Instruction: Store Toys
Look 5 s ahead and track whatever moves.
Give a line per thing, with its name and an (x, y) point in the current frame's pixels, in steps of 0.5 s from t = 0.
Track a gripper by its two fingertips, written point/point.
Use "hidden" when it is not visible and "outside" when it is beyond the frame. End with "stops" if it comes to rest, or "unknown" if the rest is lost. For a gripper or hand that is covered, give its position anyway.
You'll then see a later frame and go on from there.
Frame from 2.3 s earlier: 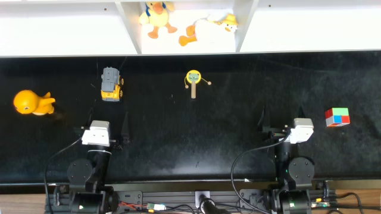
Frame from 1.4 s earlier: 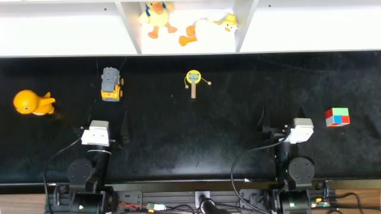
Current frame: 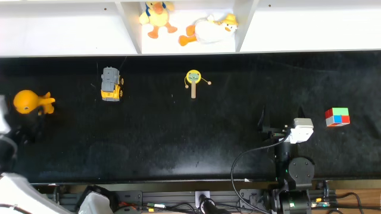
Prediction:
orange dinosaur toy: (34, 103) (34, 103) (34, 103) (33, 103) (25, 78) (18, 61) (19, 50) (25, 40) (29, 37) stops
robot's left gripper: (12, 107)/(46, 102) (1, 114)/(34, 109) (11, 104)/(42, 102) (20, 104)/(24, 104) (16, 80)/(20, 80) (5, 68)/(8, 66) (7, 61)/(10, 59) (17, 42)/(20, 41) (15, 40)/(19, 39) (20, 36)/(24, 34) (17, 34)/(24, 32)

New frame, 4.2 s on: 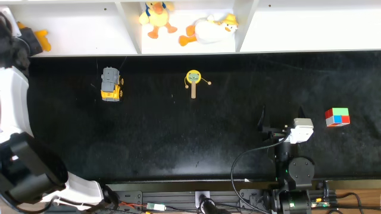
yellow and grey toy truck: (112, 84) (112, 84) (112, 84) (112, 84) (112, 84) (112, 84) (112, 84) (112, 84) (111, 85) (107, 81) (103, 75)
robot's left gripper: (20, 38)/(24, 37) (19, 34)/(24, 33) (14, 34)/(30, 29) (8, 35)/(41, 24) (5, 50)/(40, 39) (57, 99)/(89, 91) (91, 95)/(121, 94) (93, 89)/(121, 87) (93, 91)/(117, 88) (100, 83)/(113, 82) (94, 77)/(108, 75)

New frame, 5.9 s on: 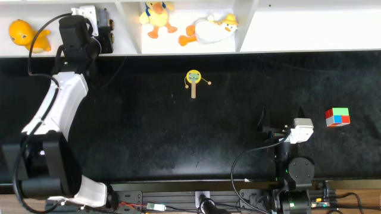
robot's left gripper: (93, 29)/(107, 28) (87, 34)/(116, 32) (79, 70)/(110, 66) (86, 90)/(119, 91) (91, 107)/(124, 110) stops
robot's right gripper: (267, 105)/(300, 107) (267, 105)/(300, 107) (267, 105)/(300, 107) (267, 105)/(300, 107) (267, 105)/(300, 107) (267, 105)/(300, 107) (267, 105)/(300, 107) (264, 107)/(297, 107) (250, 129)/(281, 129) (215, 115)/(245, 113) (184, 110)/(211, 104)

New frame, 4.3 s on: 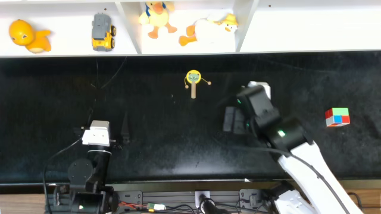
yellow rattle drum: (194, 83) (194, 83) (194, 83) hidden hidden hidden hidden hidden hidden (270, 40) (264, 29)
robot's right gripper: (233, 118)/(264, 117) (190, 111)/(218, 107) (177, 96)/(204, 91) (186, 89)/(212, 86) (184, 88)/(209, 86) (190, 92)/(205, 91) (197, 93)/(199, 93) (238, 89)/(241, 89) (279, 72)/(282, 72) (271, 45)/(274, 45) (266, 38)/(269, 37)

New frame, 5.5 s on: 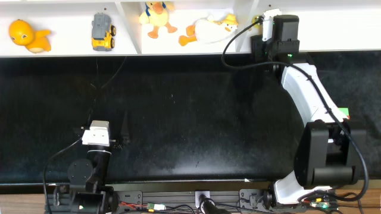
multicoloured puzzle cube: (338, 117) (338, 117) (338, 117) (338, 117) hidden (338, 117) (338, 117) (338, 117) (337, 117) (341, 99) (345, 76)
robot's right gripper: (257, 41)/(272, 37) (257, 73)/(288, 66) (266, 140)/(297, 133) (286, 134)/(319, 128) (327, 137)/(362, 136) (342, 142)/(374, 140) (335, 127)/(364, 124) (326, 118)/(354, 115) (323, 119)/(350, 118) (330, 118)/(344, 118) (347, 94)/(364, 92)

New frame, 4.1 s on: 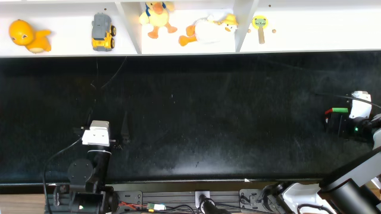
multicoloured puzzle cube: (337, 117) (342, 94) (346, 71) (347, 49) (336, 32) (327, 30) stops
robot's right gripper: (323, 119)/(349, 119) (330, 117)/(344, 117) (349, 84)/(367, 82) (341, 51)/(357, 48) (330, 29)/(345, 28) (323, 30)/(338, 29) (320, 35)/(348, 35) (313, 67)/(346, 67) (271, 95)/(304, 90) (272, 107)/(306, 108) (263, 107)/(296, 106)

